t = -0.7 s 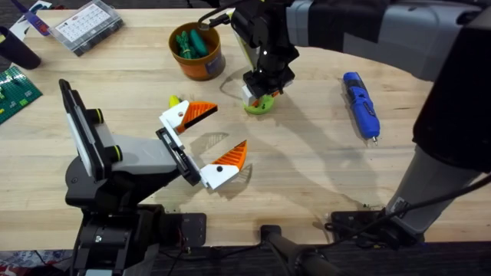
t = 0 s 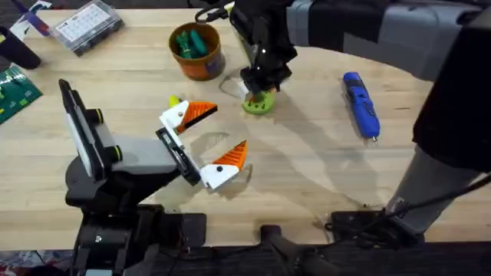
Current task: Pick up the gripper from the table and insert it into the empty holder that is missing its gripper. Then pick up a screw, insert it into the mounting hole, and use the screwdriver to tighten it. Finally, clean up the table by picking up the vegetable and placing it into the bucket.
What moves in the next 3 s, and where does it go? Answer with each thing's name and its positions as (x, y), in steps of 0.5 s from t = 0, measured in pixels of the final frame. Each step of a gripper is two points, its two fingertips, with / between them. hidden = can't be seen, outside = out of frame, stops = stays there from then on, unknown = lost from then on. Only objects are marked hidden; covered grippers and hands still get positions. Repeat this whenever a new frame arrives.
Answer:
green round disc with holes: (258, 101) (258, 100) (253, 98) (249, 95) (249, 93) stops
right gripper: (250, 102)/(266, 94) (250, 96)/(259, 92) (250, 94)/(257, 92) (250, 93)/(255, 93) (252, 88)/(256, 88) (253, 83)/(257, 83) (255, 77)/(258, 77)

